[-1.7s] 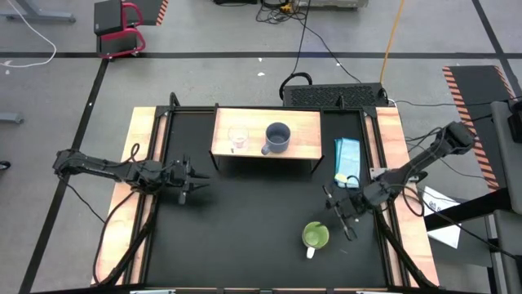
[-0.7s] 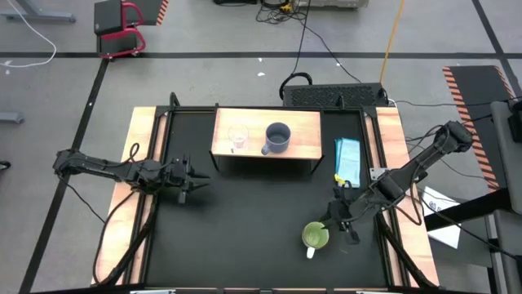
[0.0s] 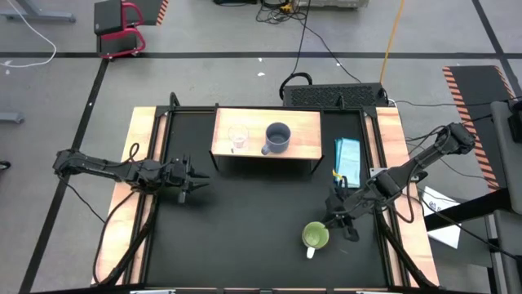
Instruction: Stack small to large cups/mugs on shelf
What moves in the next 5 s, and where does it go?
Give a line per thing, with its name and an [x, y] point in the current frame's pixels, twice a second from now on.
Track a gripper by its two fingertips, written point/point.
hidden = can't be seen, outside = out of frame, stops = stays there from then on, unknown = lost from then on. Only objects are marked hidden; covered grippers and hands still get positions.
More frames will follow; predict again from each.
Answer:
green mug with white handle: [315, 237] [315, 237] [314, 238] [314, 240] [316, 240] [318, 241] [316, 240] [313, 234] [316, 225] [320, 222] [321, 221]
right gripper: [321, 221]/[325, 228] [319, 221]/[324, 228] [318, 223]/[322, 230] [316, 224]/[321, 231] [317, 224]/[320, 230] [317, 225]/[319, 229] [315, 223]/[316, 226] [313, 216]/[315, 219] [319, 207]/[321, 210] [324, 204]/[325, 206] [325, 203]/[326, 206]

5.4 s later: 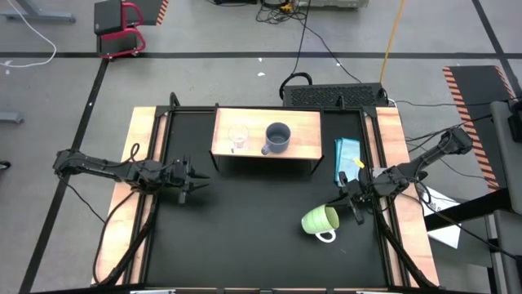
green mug with white handle: [321, 221] [321, 223] [320, 208] [319, 181] [317, 160] [313, 144] [310, 135] [311, 130] [310, 133] [308, 133] [306, 136]
right gripper: [325, 203]/[326, 206] [327, 204]/[328, 207] [328, 190]/[329, 193] [329, 164]/[330, 167] [327, 144]/[328, 146] [320, 128]/[321, 130] [314, 119]/[316, 122] [314, 115]/[315, 117] [311, 118]/[313, 120] [308, 118]/[310, 120] [306, 121]/[307, 124]

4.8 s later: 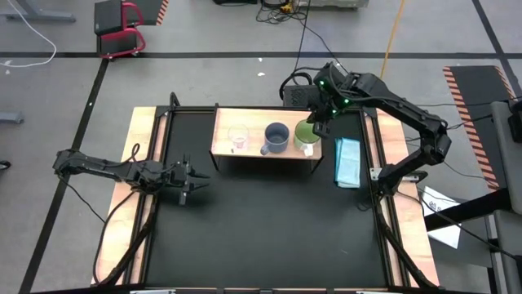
left gripper: [210, 177]/[210, 185] [210, 177]/[210, 185] [210, 177]/[210, 185] [209, 177]/[209, 182] stops
right gripper: [306, 121]/[308, 123] [305, 122]/[307, 124] [303, 118]/[308, 123] [322, 125]/[327, 130] [341, 131]/[345, 136] [352, 143]/[353, 146] [354, 157]/[355, 158] [363, 161]/[363, 163] [353, 154]/[353, 156] [343, 147]/[343, 149] [335, 145]/[335, 146]

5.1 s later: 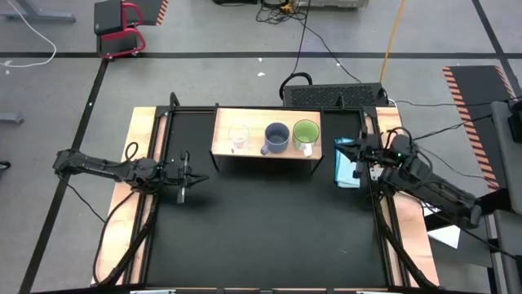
right gripper: [334, 145]/[334, 147] [333, 152]/[333, 153] [329, 163]/[329, 165] [327, 176]/[328, 178] [326, 187]/[326, 189] [323, 188]/[323, 189] stops

